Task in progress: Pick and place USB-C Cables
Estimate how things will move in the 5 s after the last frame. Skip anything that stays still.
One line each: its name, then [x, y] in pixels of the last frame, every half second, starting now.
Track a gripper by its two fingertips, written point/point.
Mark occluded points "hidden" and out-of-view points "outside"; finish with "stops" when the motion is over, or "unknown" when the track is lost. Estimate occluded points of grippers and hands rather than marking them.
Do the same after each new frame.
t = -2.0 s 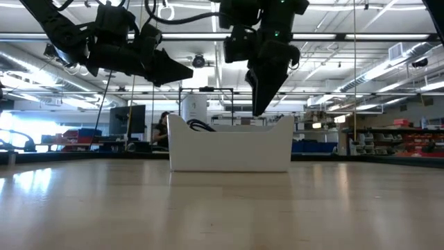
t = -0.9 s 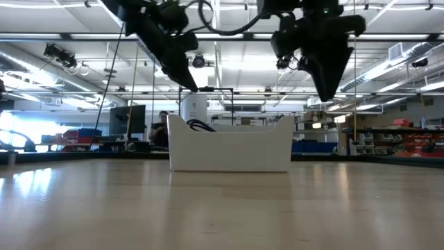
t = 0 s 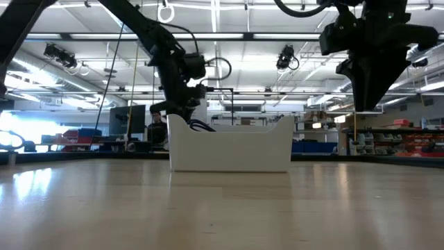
robot's left gripper: [189, 135]/[185, 136] [191, 143]/[188, 145] [189, 149]/[185, 152] [185, 157]/[182, 159] [181, 151]/[180, 151] [199, 111]/[199, 111] [212, 100]/[212, 100] [215, 104]/[217, 101] [220, 99]/[219, 95] [235, 82]/[232, 75] [225, 58]/[222, 48]
robot's right gripper: [367, 109]/[359, 111] [359, 108]/[352, 110] [357, 107]/[351, 109] [357, 107]/[351, 109] [369, 105]/[363, 108] [421, 105]/[410, 107] outside outside outside outside outside

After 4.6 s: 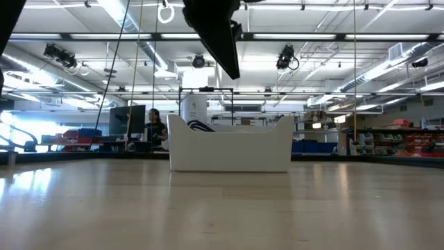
coiled red USB-C cable: hidden hidden hidden hidden hidden [429, 108] [281, 91] [230, 99] [228, 141] hidden hidden
robot's left gripper: [236, 77]/[233, 69] [221, 52]/[218, 41] [194, 16]/outside outside outside outside outside outside outside outside [212, 59]/[211, 53]
robot's right gripper: outside outside outside outside outside [437, 134]/[435, 134] [262, 90]/[262, 90] [240, 101]/[240, 101] [243, 110]/[242, 111] [293, 57]/[290, 62] [328, 58]/[322, 63]

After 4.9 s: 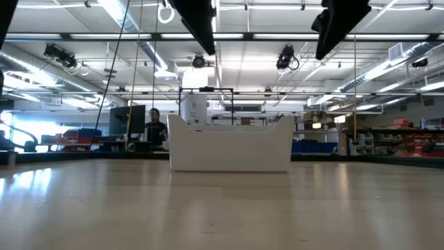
robot's left gripper: [212, 52]/[211, 47] [209, 69]/[209, 65] [222, 40]/[222, 40] [212, 54]/[212, 54] [145, 44]/[145, 44] [124, 60]/[124, 59] [122, 64]/[122, 63] [112, 72]/[112, 72] [111, 69]/[111, 69] stops
robot's right gripper: [325, 52]/[319, 58] [334, 65]/[329, 68] [332, 50]/[331, 51] [345, 39]/[345, 39] [348, 25]/[348, 25] [359, 39]/[359, 39] [361, 44]/[360, 45] [365, 54]/[364, 54] stops

